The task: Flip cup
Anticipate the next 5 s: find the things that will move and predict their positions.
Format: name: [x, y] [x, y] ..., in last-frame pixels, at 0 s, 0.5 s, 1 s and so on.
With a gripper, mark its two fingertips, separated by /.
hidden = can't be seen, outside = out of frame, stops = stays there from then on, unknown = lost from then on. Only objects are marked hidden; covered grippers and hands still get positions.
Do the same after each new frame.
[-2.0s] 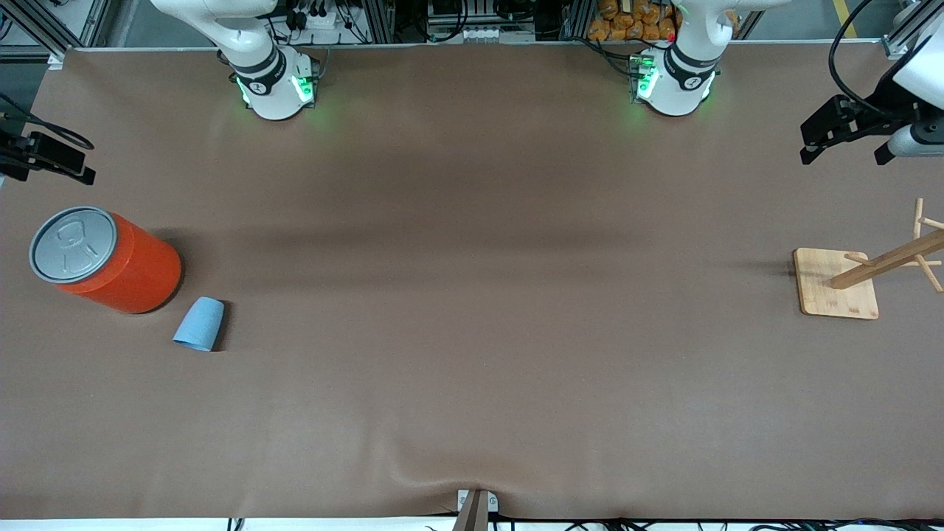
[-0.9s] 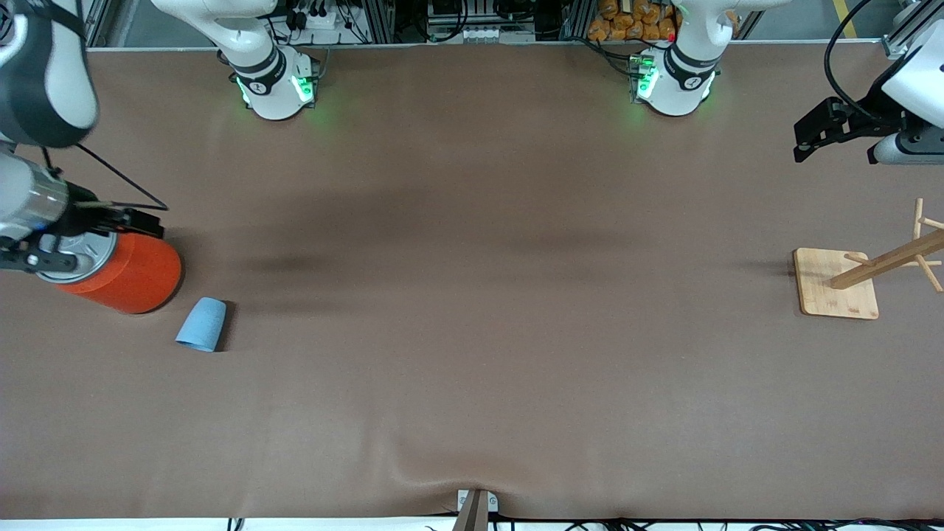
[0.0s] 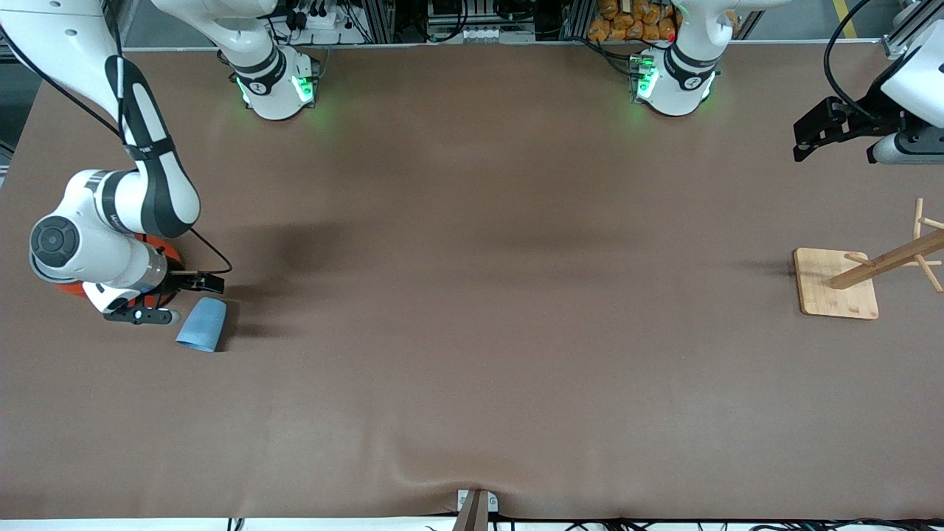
light blue cup: [202, 324] [202, 324] [202, 324] [203, 326] [206, 335] [241, 337] [347, 313] [418, 288] [458, 277] [472, 284] [475, 285]
robot's left gripper: [798, 157]/[866, 158] [797, 158]/[864, 159] [796, 158]/[863, 159] [794, 159]/[861, 160] [794, 159]/[860, 160] [792, 160]/[858, 161] [786, 160]/[852, 162] [785, 160]/[851, 162] [784, 161]/[849, 162] stops
robot's right gripper: [179, 287]/[219, 289] [178, 306]/[217, 310] [184, 319]/[221, 323] [190, 325]/[220, 328] [188, 335]/[220, 332] [232, 341]/[265, 324] [333, 327]/[359, 301] [412, 300]/[422, 270] [462, 291]/[464, 263] [472, 300]/[474, 265] [470, 297]/[479, 262]

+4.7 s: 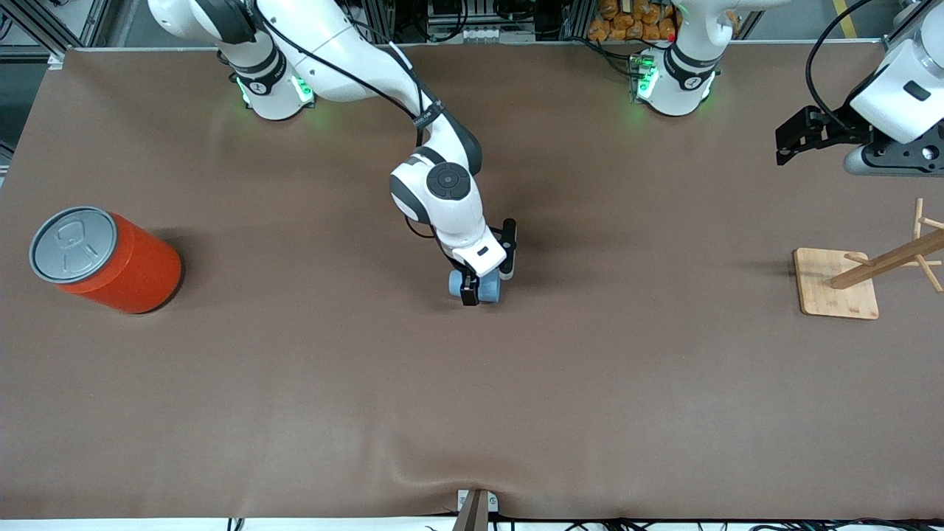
light blue cup: [475, 286] [475, 283] [475, 282] [475, 282] [475, 282] [475, 282] [475, 282] [475, 282] [478, 285] [482, 289] [515, 294]
robot's left gripper: [781, 160]/[846, 162] [768, 164]/[833, 167] [681, 192]/[736, 202] [576, 222]/[617, 235] [529, 262]/[558, 273] [499, 268]/[519, 279] [492, 271]/[508, 279] [487, 269]/[499, 277] [480, 273]/[490, 278] [475, 281]/[476, 282] [499, 293]/[500, 294]
robot's right gripper: [474, 302]/[478, 267] [454, 285]/[475, 250] [376, 314]/[413, 288] [258, 329]/[309, 320] [146, 279]/[202, 280] [63, 210]/[121, 217] outside/[49, 170] [2, 166]/[62, 168] [30, 170]/[90, 170] [35, 169]/[94, 171] [43, 169]/[102, 172]

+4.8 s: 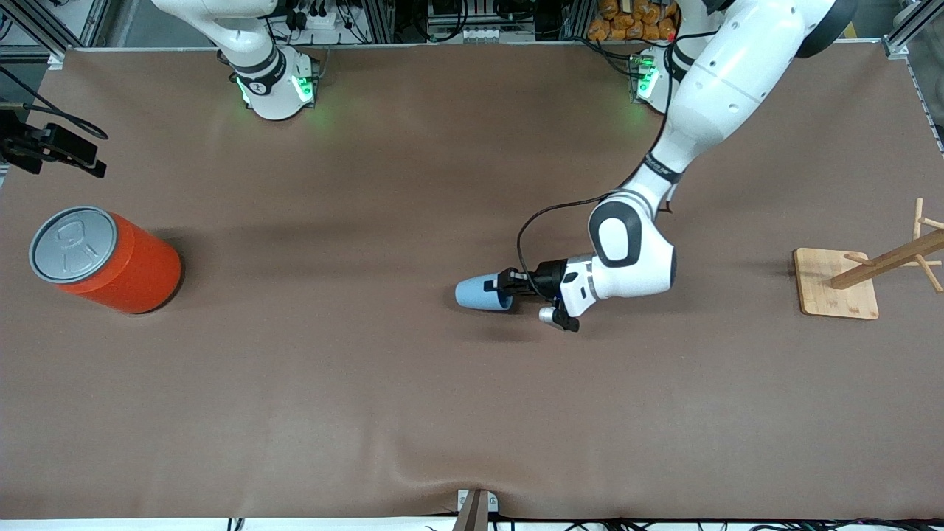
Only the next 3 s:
light blue cup: [484, 292] [568, 297] [652, 302] [693, 302] stops
robot's left gripper: [485, 288]/[486, 288] [560, 294]/[562, 295] [644, 297]/[647, 297] [683, 302]/[686, 301] [687, 302]/[692, 301] [700, 306]/[737, 303] [762, 273]/[820, 277]

